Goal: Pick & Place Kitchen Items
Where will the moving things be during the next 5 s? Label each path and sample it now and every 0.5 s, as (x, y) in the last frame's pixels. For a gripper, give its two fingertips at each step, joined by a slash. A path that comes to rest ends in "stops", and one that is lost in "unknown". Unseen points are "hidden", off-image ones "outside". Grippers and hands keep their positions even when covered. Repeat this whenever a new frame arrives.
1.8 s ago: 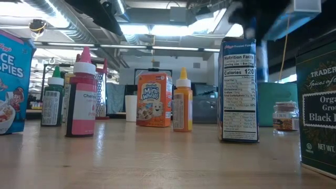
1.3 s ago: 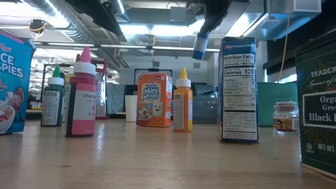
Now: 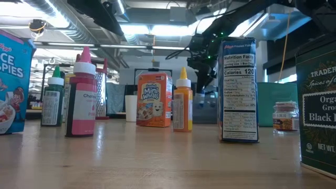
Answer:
blue food coloring bottle: (200, 96) (201, 101) (203, 107) stops
robot's left gripper: (122, 34)/(113, 27) (122, 34)/(113, 27) (122, 34)/(113, 27) (122, 34)/(113, 28) (122, 34)/(113, 28) (122, 35)/(112, 27) (116, 35)/(105, 26) (111, 29)/(98, 18) (109, 25)/(92, 16) (113, 27)/(96, 21) (118, 29)/(102, 23)
robot's right gripper: (198, 90)/(200, 91) (199, 93)/(201, 93) (200, 99)/(203, 99) (201, 99)/(203, 99) (201, 98)/(204, 99) (201, 85)/(205, 86) (208, 55)/(209, 60) (223, 5)/(219, 21) outside outside outside

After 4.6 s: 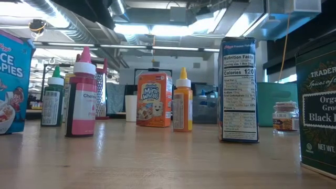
robot's left gripper: (114, 29)/(97, 22) (119, 28)/(104, 21) (123, 26)/(109, 18) (127, 30)/(117, 21) (127, 30)/(116, 20) (127, 30)/(115, 21) (127, 30)/(115, 21) (127, 30)/(115, 21) (127, 30)/(115, 21) (123, 26)/(108, 13) (121, 22)/(102, 9)

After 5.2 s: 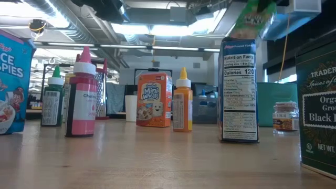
green Apple Jacks cereal box: (251, 25) (266, 55) (268, 75) (266, 87) (266, 97) hidden hidden hidden hidden hidden hidden
robot's left gripper: (121, 22)/(103, 9) (121, 22)/(102, 9) (121, 22)/(102, 9) (121, 22)/(103, 9) (121, 23)/(101, 10) (120, 23)/(101, 11) (120, 23)/(101, 11) (119, 25)/(100, 12) (118, 34)/(100, 22) (121, 33)/(104, 21) (122, 33)/(105, 20)
robot's right gripper: (260, 9)/(261, 13) (264, 40)/(267, 41) (265, 64)/(269, 66) (265, 78)/(269, 78) (261, 85)/(266, 86) (261, 86)/(269, 87) (259, 77)/(268, 78) (259, 38)/(267, 45) (294, 15)/(299, 28) (310, 17)/(305, 33) outside

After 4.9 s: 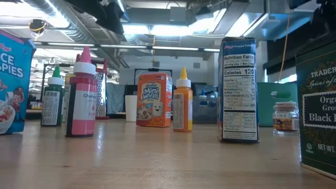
robot's left gripper: (122, 33)/(105, 20) (122, 32)/(105, 20) (123, 32)/(104, 21) (126, 32)/(108, 22) (126, 31)/(108, 22) (127, 30)/(109, 20) (127, 30)/(109, 20) (127, 30)/(109, 21) (127, 30)/(109, 21) (127, 30)/(109, 21) (129, 29)/(112, 17)
robot's right gripper: outside/(335, 43) outside outside outside outside outside outside/(335, 111) outside outside outside (254, 24)/(250, 29)

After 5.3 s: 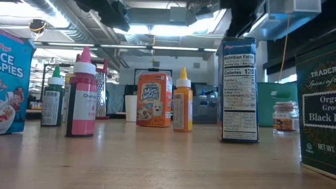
purple food coloring bottle: (227, 43) (220, 71) (213, 100) (211, 102) (210, 105) (209, 107) stops
robot's left gripper: (127, 30)/(112, 16) (125, 40)/(110, 25) (127, 37)/(113, 21) (126, 38)/(113, 22) (120, 33)/(102, 15) (119, 33)/(100, 16) (118, 34)/(100, 16) (118, 33)/(98, 15) (113, 33)/(92, 12) (99, 22)/outside (98, 34)/(66, 12)
robot's right gripper: (227, 39)/(228, 42) (208, 77)/(210, 78) (210, 96)/(211, 96) (209, 97)/(210, 97) (209, 104)/(210, 103) (208, 104)/(210, 104) (208, 101)/(210, 99) (209, 64)/(211, 65) (211, 30)/(207, 40) (223, 9)/(216, 21) outside/(221, 7)

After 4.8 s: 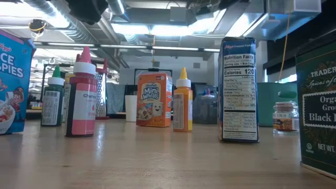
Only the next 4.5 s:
robot's left gripper: (98, 21)/outside (97, 50)/(67, 31) (100, 62)/(74, 50) (98, 74)/(69, 63) (99, 75)/(70, 64) (99, 74)/(69, 63) (99, 72)/(70, 61) (100, 71)/(71, 60) (102, 81)/(74, 74) (100, 88)/(80, 82)

